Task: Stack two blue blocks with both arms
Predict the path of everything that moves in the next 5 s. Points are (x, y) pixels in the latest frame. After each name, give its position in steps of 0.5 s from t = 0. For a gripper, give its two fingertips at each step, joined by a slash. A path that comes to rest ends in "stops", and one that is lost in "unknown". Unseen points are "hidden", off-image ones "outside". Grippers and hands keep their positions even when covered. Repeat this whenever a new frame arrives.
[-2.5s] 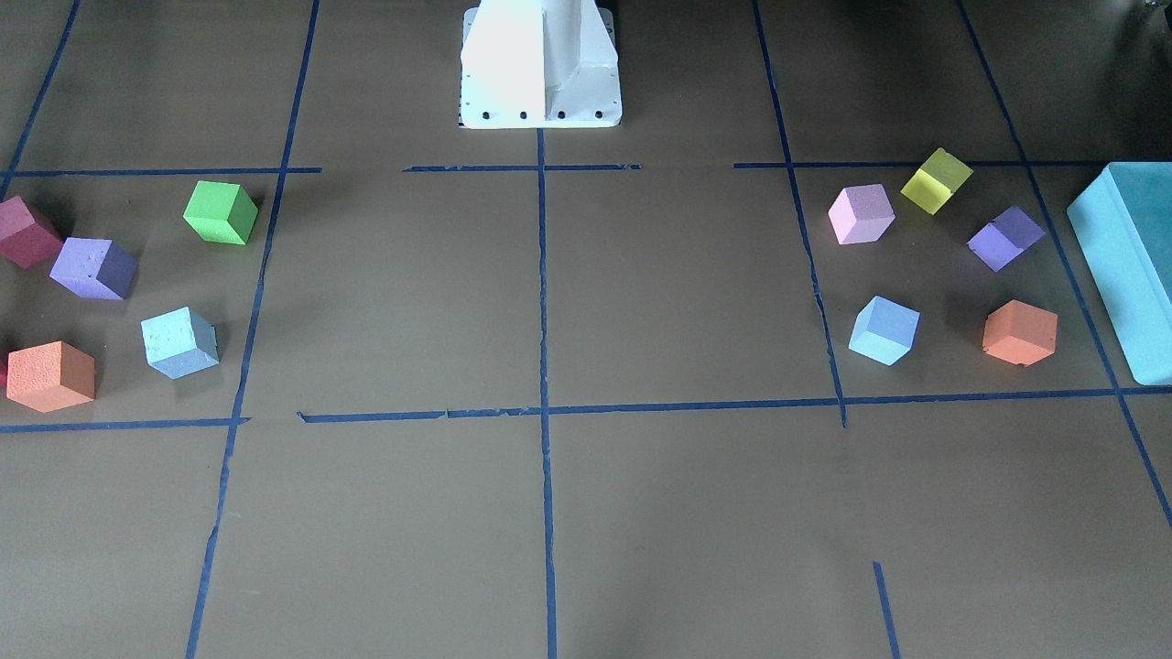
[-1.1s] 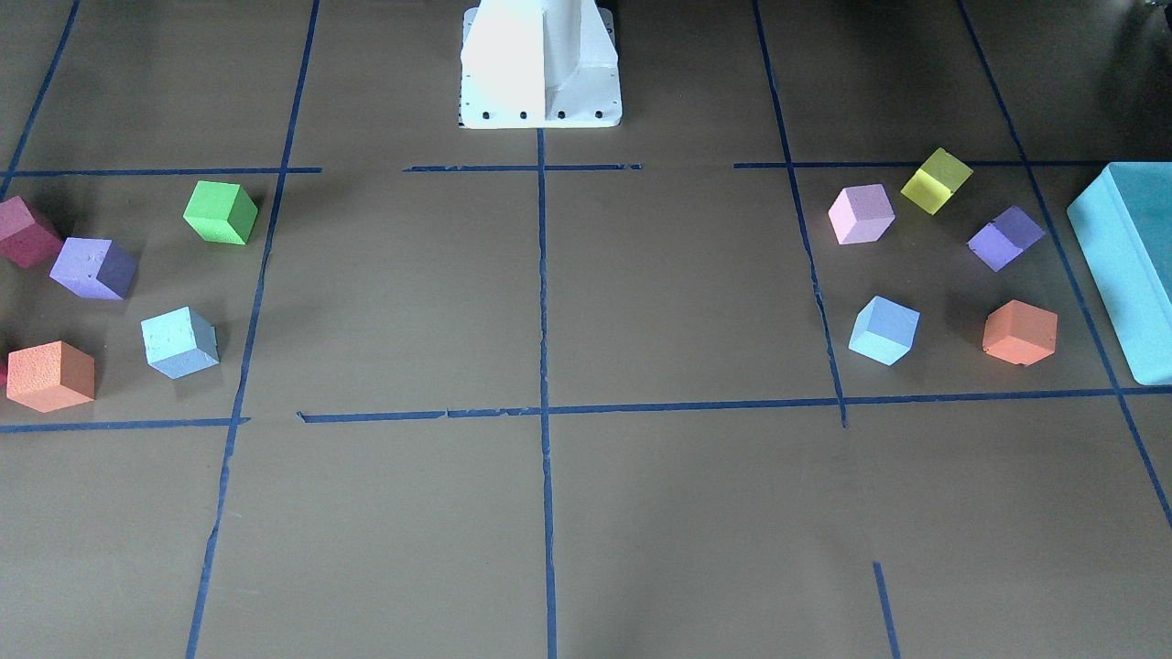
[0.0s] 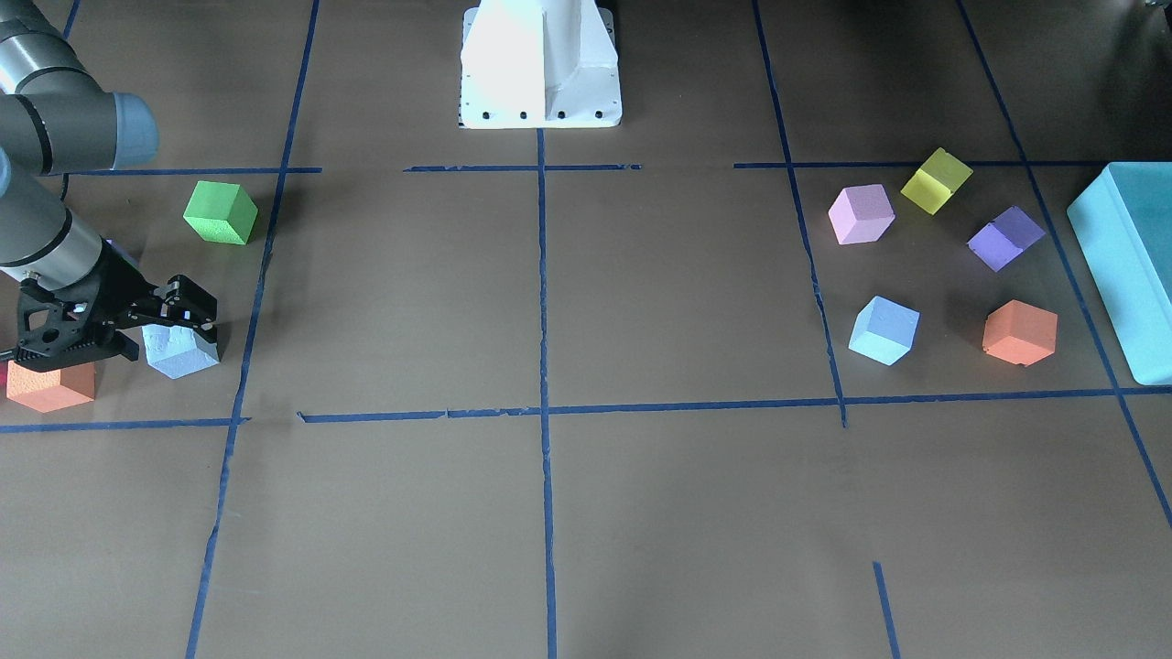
light blue block: (179, 342) (179, 342) (186, 341) (206, 335) (225, 330) (329, 326) (451, 321) (534, 318) stops
robot's right gripper: (212, 337)/(139, 354) (216, 343)/(145, 357) (215, 342)/(144, 356) (214, 344)/(165, 353) (259, 331)/(219, 339) (460, 313)/(422, 314) (527, 324)/(490, 321) (559, 324)/(522, 321) (562, 322)/(525, 321) (558, 321)/(521, 320) (571, 315)/(512, 315)

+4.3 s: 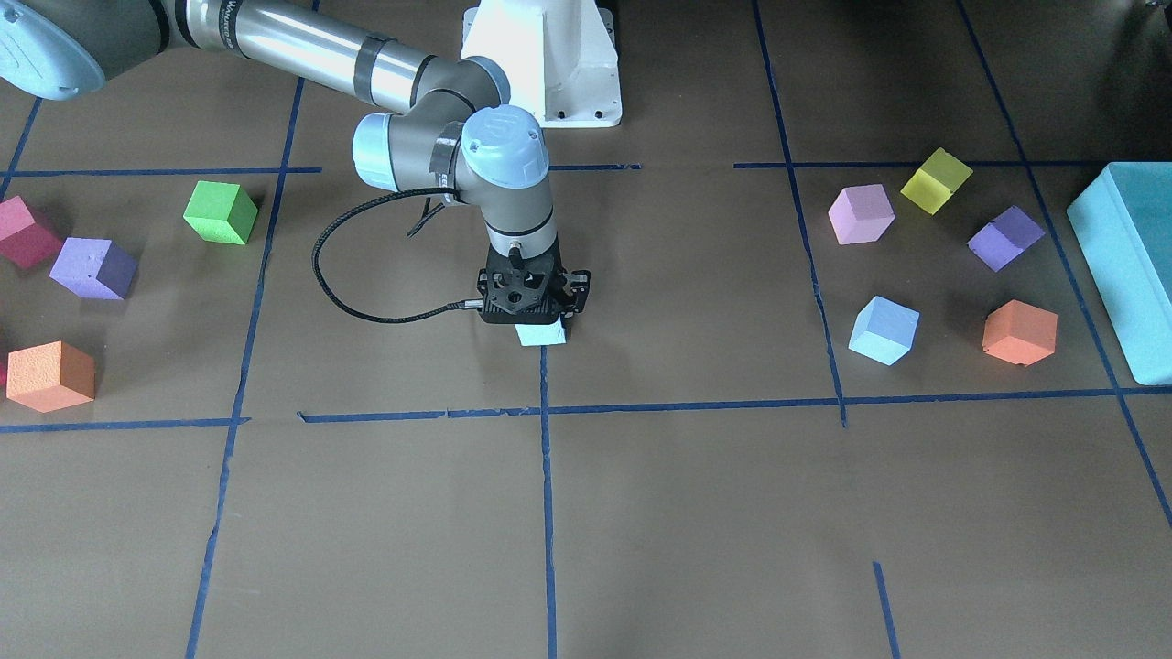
robot's left gripper: outside outside outside outside/(1162, 236) (1049, 300)/(980, 281) (950, 317)/(885, 289) (957, 333)/(892, 304) (951, 341)/(887, 314) (934, 341)/(869, 317) (921, 341)/(858, 318) (915, 347)/(854, 324)
robot's right gripper: (559, 322)/(522, 321) (563, 318)/(516, 318) (580, 305)/(517, 307) (520, 245)/(448, 253) (416, 245)/(343, 250) (324, 263)/(248, 268) (277, 268)/(199, 275) (272, 269)/(193, 275) stops

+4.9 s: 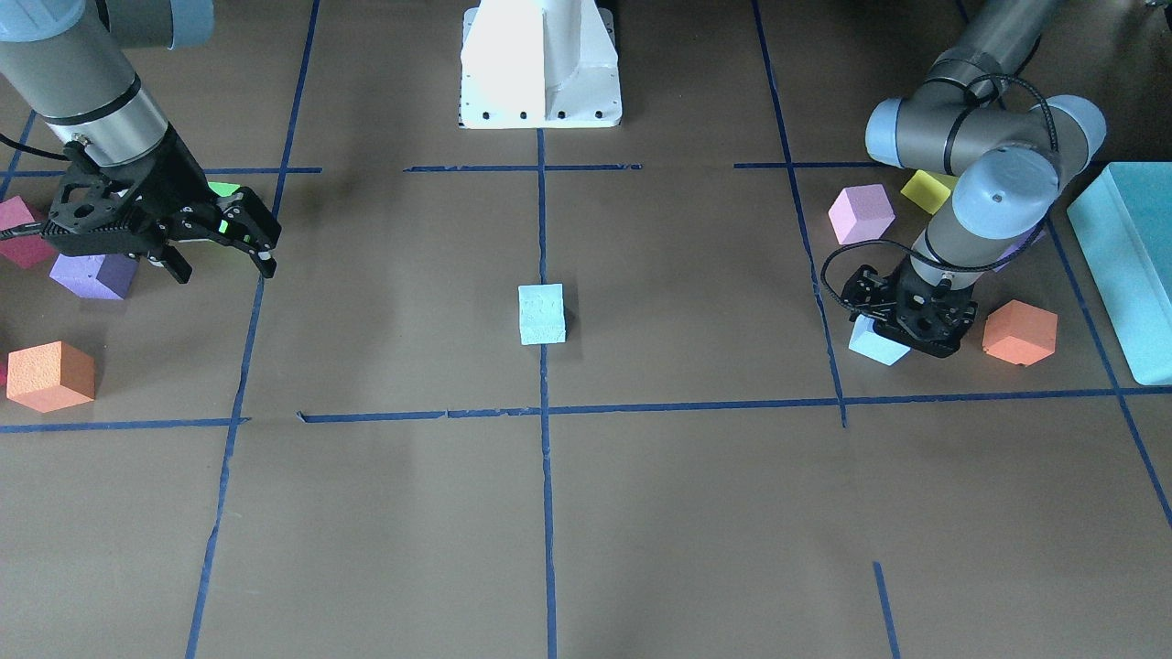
light blue block: (885, 329) (828, 320) (771, 311) (693, 292) (613, 272) (571, 284) (546, 291) stops
robot's left gripper: (917, 345)/(855, 322) (897, 345)/(852, 330) (814, 329)/(771, 321) (667, 284)/(623, 280) (596, 295)/(552, 295) (572, 298)/(528, 301) (567, 295)/(524, 299) (560, 294)/(516, 297) (559, 295)/(516, 298) (558, 303)/(515, 305) (557, 309)/(514, 310)

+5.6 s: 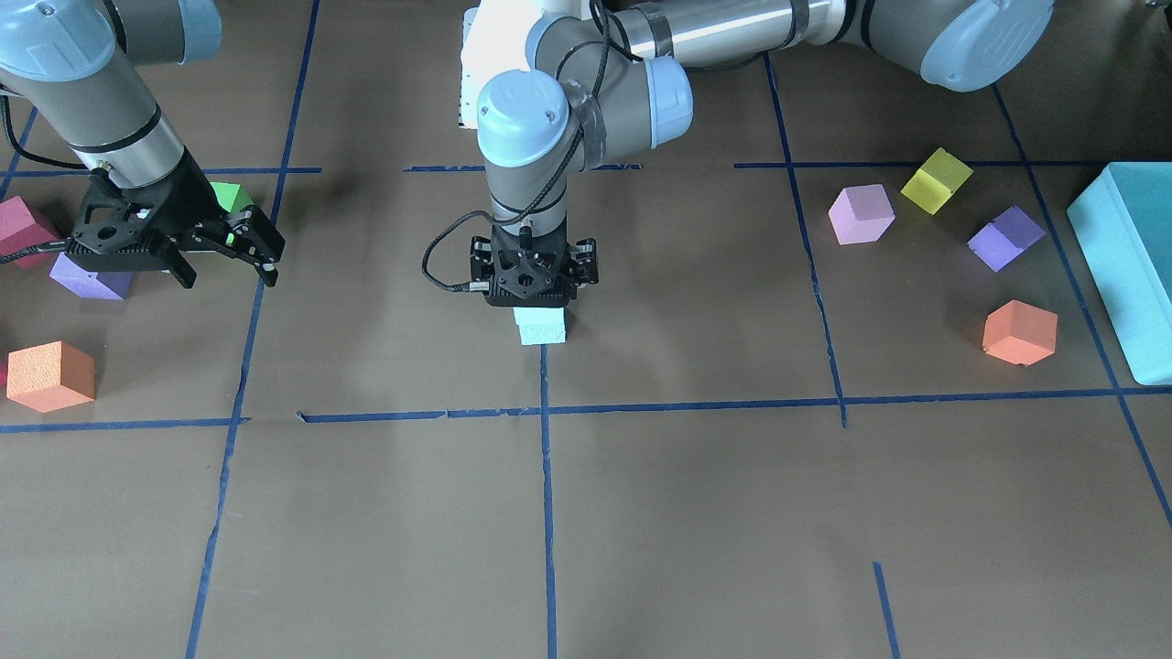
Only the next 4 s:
robot's left gripper: (570, 296)/(503, 294) (607, 249)/(531, 247) (835, 273)/(752, 260) (1129, 288)/(1042, 265) outside outside outside outside outside
robot's right gripper: (271, 281)/(196, 283) (259, 280)/(182, 283) (68, 289)/outside outside outside outside outside outside outside

